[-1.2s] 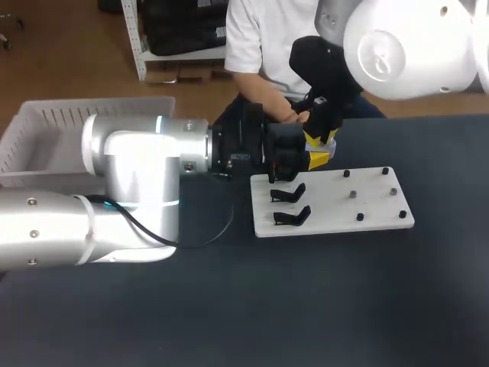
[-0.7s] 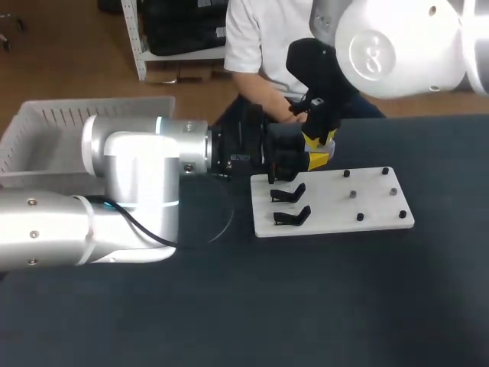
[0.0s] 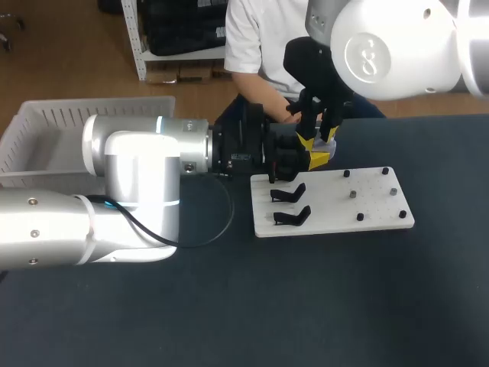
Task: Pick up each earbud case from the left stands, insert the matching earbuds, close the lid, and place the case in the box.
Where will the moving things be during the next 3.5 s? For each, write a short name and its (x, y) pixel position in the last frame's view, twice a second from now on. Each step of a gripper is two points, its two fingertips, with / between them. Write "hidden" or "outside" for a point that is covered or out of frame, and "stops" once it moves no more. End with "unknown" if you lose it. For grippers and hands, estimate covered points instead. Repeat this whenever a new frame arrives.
lavender earbud case: (320, 146) (320, 145) (320, 144) (320, 144) (321, 146) (321, 147) (266, 116) (173, 107)
robot's left gripper: (325, 146)/(327, 155) (325, 147)/(327, 155) (325, 147)/(327, 155) (325, 146)/(327, 155) (325, 147)/(327, 155) (325, 147)/(327, 155) (277, 115)/(279, 124) (171, 102)/(175, 110)
robot's right gripper: (310, 147)/(324, 140) (310, 144)/(325, 136) (308, 102)/(328, 97) (313, 121)/(332, 117) (318, 130)/(337, 127) (332, 113)/(359, 113) (385, 135)/(427, 147) (383, 152)/(430, 169)

